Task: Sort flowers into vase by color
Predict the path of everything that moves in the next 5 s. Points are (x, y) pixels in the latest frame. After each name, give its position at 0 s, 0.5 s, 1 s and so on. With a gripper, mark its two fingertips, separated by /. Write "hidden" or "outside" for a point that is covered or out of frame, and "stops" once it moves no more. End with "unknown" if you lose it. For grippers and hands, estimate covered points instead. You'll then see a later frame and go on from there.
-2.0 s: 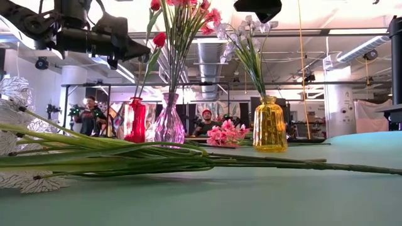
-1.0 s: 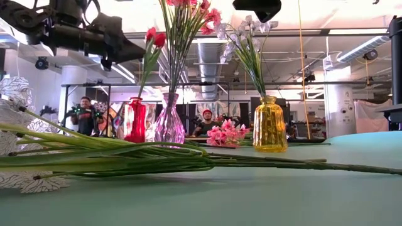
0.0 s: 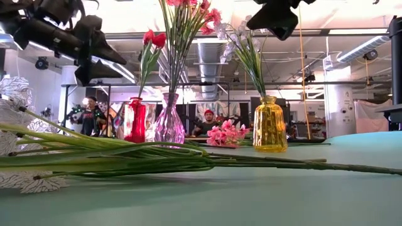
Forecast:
white flower bunch: (141, 154) (141, 154) (141, 154) (141, 154) (141, 154) (131, 162) (131, 156) (130, 156) (134, 156) (143, 115) (141, 35)
robot's left gripper: (122, 76)/(125, 64) (123, 65)/(123, 50) (112, 57)/(109, 37) (105, 63)/(100, 44) (101, 64)/(93, 46) (100, 65)/(92, 47) (100, 66)/(91, 49) (100, 66)/(91, 49) (101, 67)/(92, 50) stops
robot's right gripper: (254, 2)/(247, 24) (252, 12)/(245, 35) (222, 20)/(219, 45) (184, 40)/(188, 71) (180, 111)/(196, 132) (186, 185)/(203, 184) (186, 138)/(197, 145) (188, 150)/(199, 147) (194, 179)/(199, 175) (196, 142)/(196, 142) (156, 46)/(156, 47)

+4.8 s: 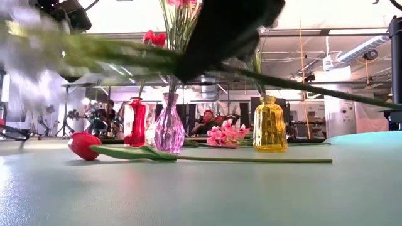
white flower bunch: (129, 56) (160, 3) (206, 2) (244, 2) (268, 2) (271, 3) (272, 4) (269, 8) (267, 6) (262, 9) (259, 15)
robot's left gripper: (101, 69)/(92, 52) (101, 69)/(93, 52) (104, 66)/(95, 50) (108, 69)/(102, 54) (115, 57)/(109, 40) (120, 52)/(115, 35) (122, 52)/(119, 36) (126, 44)/(123, 30) (128, 41)/(124, 28) (129, 36)/(127, 22) (131, 36)/(128, 21)
robot's right gripper: (182, 82)/(182, 82) (127, 5)/(127, 6) outside outside outside (265, 7)/(265, 7) (266, 12)/(266, 12) (264, 20)/(264, 21) (261, 15)/(261, 15) (258, 26)/(258, 26) (254, 32)/(255, 32)

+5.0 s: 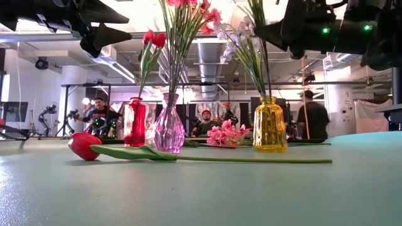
white flower bunch: (259, 15) (261, 21) (262, 28) (264, 35) (268, 42) (272, 44) (275, 46) stops
robot's left gripper: (131, 36)/(128, 21) (132, 38)/(129, 24) (133, 41)/(131, 28) (133, 41)/(131, 28) (133, 42)/(131, 28) (133, 44)/(130, 30) (132, 44)/(130, 31) (132, 44)/(130, 30) (122, 58)/(119, 42) (100, 57)/(92, 36) (95, 62)/(87, 40)
robot's right gripper: (254, 32)/(255, 32) (253, 34)/(255, 36) (252, 40)/(256, 44) (250, 48)/(257, 56) (249, 58)/(258, 68) (258, 60)/(266, 72) (270, 73)/(278, 87) (286, 69)/(294, 81) (327, 72)/(337, 89) (374, 68)/(370, 92) (318, 104)/(306, 116)

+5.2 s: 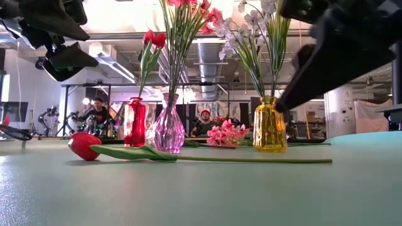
red tulip: (176, 154) (176, 154) (176, 155) (176, 146) (190, 105) (208, 58) (226, 11) (215, 1) (201, 1) (195, 1) (139, 1)
robot's left gripper: (96, 61)/(87, 39) (97, 60)/(88, 37) (100, 63)/(93, 40) (128, 20)/outside outside outside outside outside outside outside outside
robot's right gripper: (284, 107)/(276, 112) (189, 126)/(198, 122) (167, 167)/(174, 162) (175, 161)/(176, 161) (208, 40)/(208, 40) outside outside outside outside outside outside

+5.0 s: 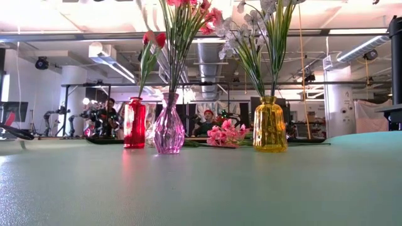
red tulip: (139, 1) (107, 6) (122, 8) (133, 16) (130, 20) (132, 25) (136, 45) (136, 55) (135, 62) stops
robot's left gripper: outside outside (129, 6)/(129, 6) (138, 17)/(138, 17) (135, 21)/(135, 21) (136, 23)/(136, 23) (144, 38)/(144, 38) (145, 44)/(146, 42) (134, 46)/(139, 40) (124, 35)/(130, 27) (104, 17)/(108, 4)
robot's right gripper: outside outside outside outside/(188, 0) (184, 18)/(186, 27) (184, 22)/(186, 30) (185, 25)/(187, 33) (186, 27)/(187, 34) (189, 9)/(190, 21) outside outside

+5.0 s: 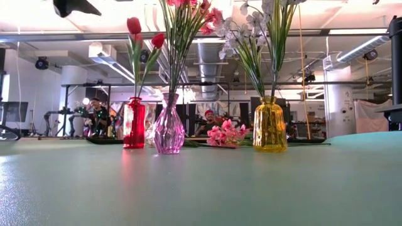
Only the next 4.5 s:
pink flower bunch: (254, 137) (254, 137) (254, 137) (254, 137) (254, 137) (254, 137) (254, 137) (256, 137) (255, 132) (251, 123)
robot's left gripper: (104, 17)/(108, 4) (102, 23)/(102, 5) (90, 28)/(73, 3) (87, 38)/(68, 12) (88, 47)/(71, 22) (87, 49)/(71, 24) (87, 52)/(72, 28) (90, 53)/(76, 31) (98, 58)/(90, 40) (98, 58)/(90, 40)
robot's right gripper: outside outside outside/(241, 4) (249, 54)/(257, 58) (267, 95)/(275, 98) (282, 123)/(287, 125) (279, 137)/(281, 139) (275, 150)/(276, 150) (274, 145)/(274, 145) (264, 105)/(264, 105)

